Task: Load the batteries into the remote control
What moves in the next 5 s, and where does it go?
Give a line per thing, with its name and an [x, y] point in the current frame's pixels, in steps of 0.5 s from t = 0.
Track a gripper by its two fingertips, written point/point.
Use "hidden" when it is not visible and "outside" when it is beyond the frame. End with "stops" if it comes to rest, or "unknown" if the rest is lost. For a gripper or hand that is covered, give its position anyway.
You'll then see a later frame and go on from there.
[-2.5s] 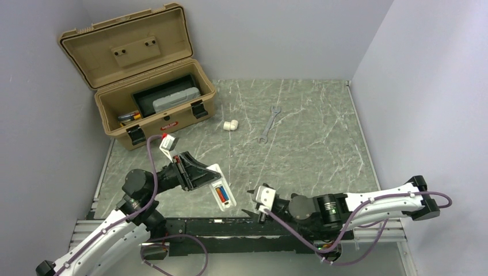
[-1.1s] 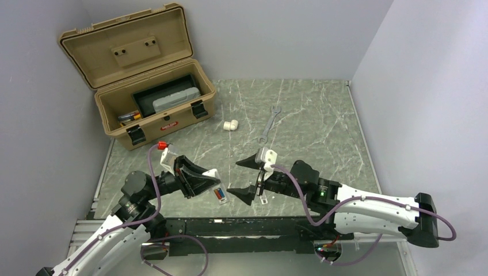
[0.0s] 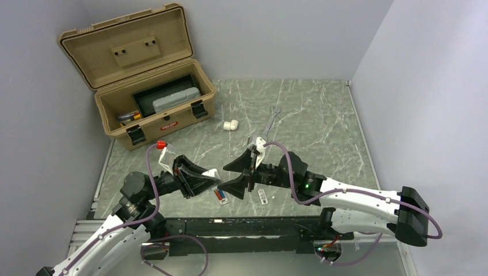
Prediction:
robot's right gripper: [218, 186]/[223, 168] [216, 191]/[220, 173] [216, 192]/[219, 175] [216, 188]/[218, 177] [217, 187]/[217, 182] [216, 187]/[217, 182] [218, 186]/[219, 180] [219, 184]/[220, 178] [225, 191]/[228, 172] [228, 189]/[232, 169] [240, 166]/[252, 153]

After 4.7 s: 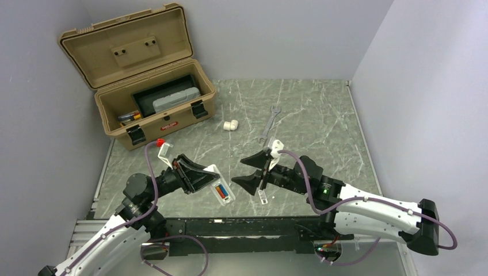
robot's right gripper: [232, 177]/[240, 160] [244, 164]/[257, 153] [247, 167]/[261, 159] [249, 182]/[265, 178] [253, 188]/[265, 185] [257, 194]/[269, 192] [255, 198]/[270, 196] [253, 202]/[267, 200] [247, 204]/[260, 201] [247, 196]/[260, 193] [250, 201]/[264, 196]

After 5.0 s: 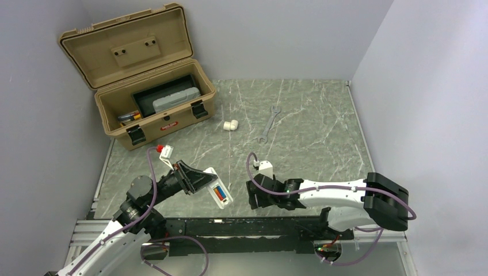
robot's right gripper: [250, 201]/[264, 196] [246, 205]/[259, 200] [234, 206]/[247, 201] [224, 199]/[238, 193] [226, 189]/[239, 183] [223, 188]/[235, 180] [231, 205]/[243, 196] [232, 203]/[244, 195] [230, 197]/[244, 189] [231, 195]/[245, 186] [237, 189]/[251, 179]

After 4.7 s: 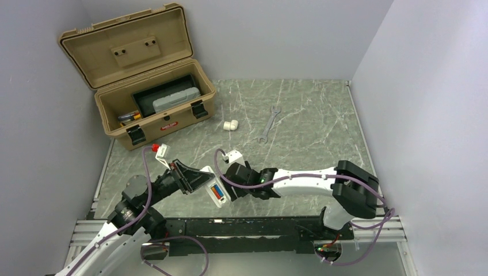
small white battery cover: hidden hidden hidden [249, 186] [251, 183] [240, 181] [229, 181] [223, 183] [220, 184] stops
robot's right gripper: [230, 191]/[243, 182] [246, 191]/[260, 181] [250, 191]/[258, 185] [251, 191]/[255, 187] [253, 187]/[257, 185] [247, 184]/[251, 181] [232, 186]/[237, 183] [228, 188]/[232, 184] [225, 189]/[229, 186] stops

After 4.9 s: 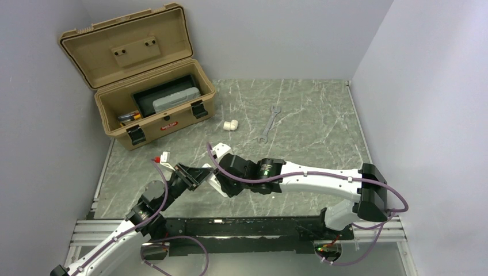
robot's right gripper: [223, 189]/[228, 185] [223, 189]/[227, 185] [221, 190]/[228, 184] [220, 189]/[229, 181] [225, 178]/[238, 170] [225, 185]/[237, 178] [224, 185]/[236, 178] [226, 184]/[233, 180] [226, 184]/[231, 181] [223, 185]/[233, 179] [222, 185]/[231, 178]

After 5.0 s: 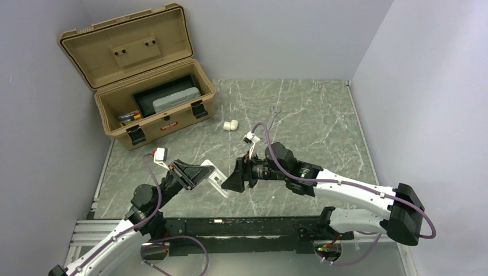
white remote control: [216, 179] [217, 178] [219, 177] [223, 174] [269, 158] [308, 145] [311, 147] [314, 149] [316, 149] [316, 149] hidden
robot's left gripper: [213, 165]/[213, 165] [214, 165]/[213, 166] [213, 165]/[213, 167] [210, 162]/[213, 165] [202, 169]/[212, 166] [199, 169]/[210, 167] [198, 170]/[210, 168] [198, 170]/[209, 168] [197, 171]/[209, 169] [191, 172]/[205, 169] [174, 174]/[193, 170]
robot's right gripper: [222, 185]/[230, 178] [220, 186]/[223, 183] [220, 188]/[221, 185] [226, 181]/[229, 178] [272, 152]/[278, 152] [312, 145]/[317, 145] [318, 150]/[322, 149] [314, 154]/[326, 151] [305, 152]/[323, 149] [287, 144]/[309, 144] [279, 149]/[299, 149]

